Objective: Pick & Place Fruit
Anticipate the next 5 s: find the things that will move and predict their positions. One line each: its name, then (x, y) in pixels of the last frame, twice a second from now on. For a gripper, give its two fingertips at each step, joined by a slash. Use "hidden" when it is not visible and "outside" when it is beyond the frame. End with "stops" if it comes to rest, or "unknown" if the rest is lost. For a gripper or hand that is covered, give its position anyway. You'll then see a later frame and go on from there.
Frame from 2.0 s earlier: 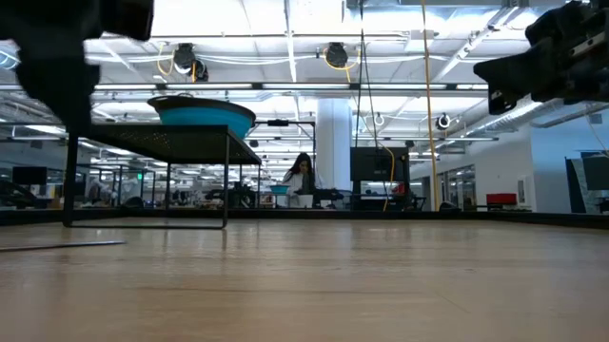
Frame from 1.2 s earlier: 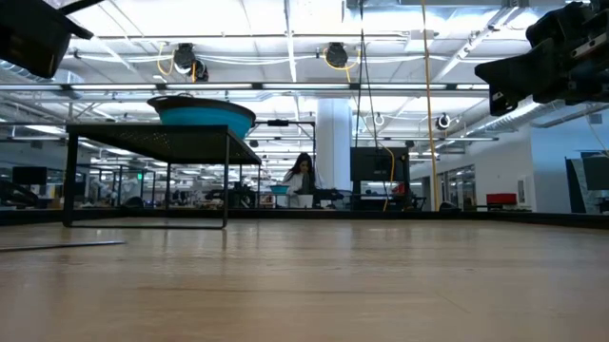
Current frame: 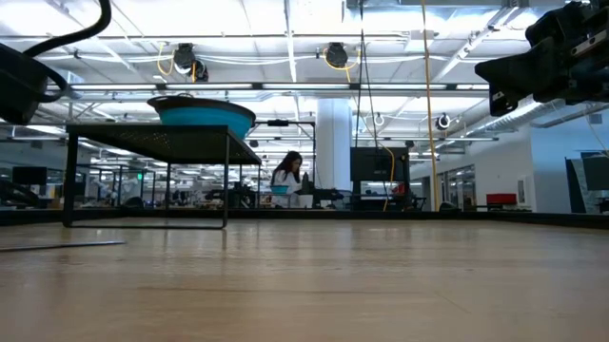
knife with green and white handle: (33, 248) (42, 249) (84, 112) (55, 10) (166, 11) (198, 30) (195, 30) (183, 66) (183, 77) hidden hidden
robot's left gripper: outside outside (35, 140)/(30, 137) outside outside (213, 23)/(211, 20) (202, 35)/(202, 33) (177, 72)/(175, 72) (177, 83)/(175, 82) (172, 103)/(170, 103) (161, 133)/(159, 133)

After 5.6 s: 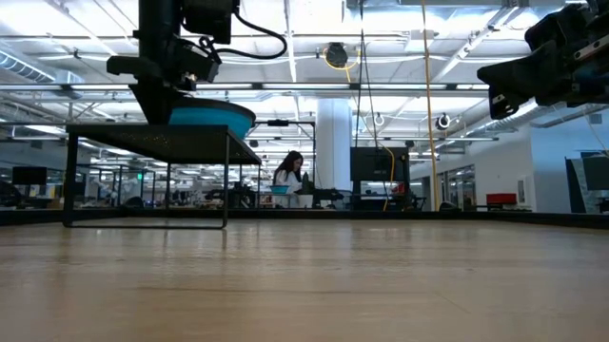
robot's left gripper: (154, 135)/(152, 135) (154, 135)/(152, 135) (152, 133)/(146, 134) (155, 113)/(147, 114) (171, 67)/(166, 66) (153, 22)/(153, 21) (128, 21)/(127, 20) (110, 22)/(110, 22) (104, 55)/(104, 54) (101, 63)/(101, 62) (109, 77)/(108, 77)
robot's right gripper: (480, 73)/(480, 73) (480, 73)/(480, 73) (480, 73)/(480, 73) (480, 73)/(480, 73) (480, 73)/(480, 73) (480, 76)/(480, 76) (480, 76)/(480, 76) (480, 78)/(480, 78) (465, 90)/(465, 90) (468, 96)/(468, 96) (468, 97)/(468, 97)

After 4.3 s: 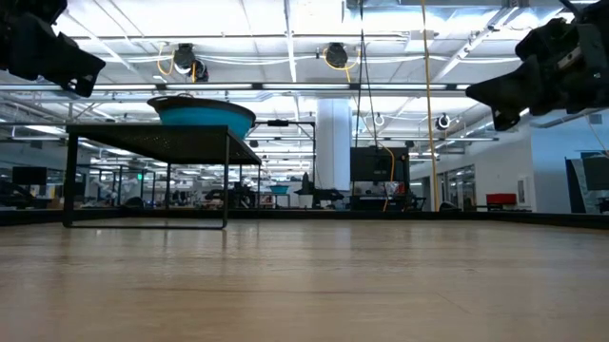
robot's left gripper: (101, 65)/(101, 65) (108, 73)/(107, 72) (109, 75)/(109, 75) (109, 73)/(107, 72) (113, 75)/(110, 74) (112, 75)/(109, 73) (112, 70)/(110, 68) stops

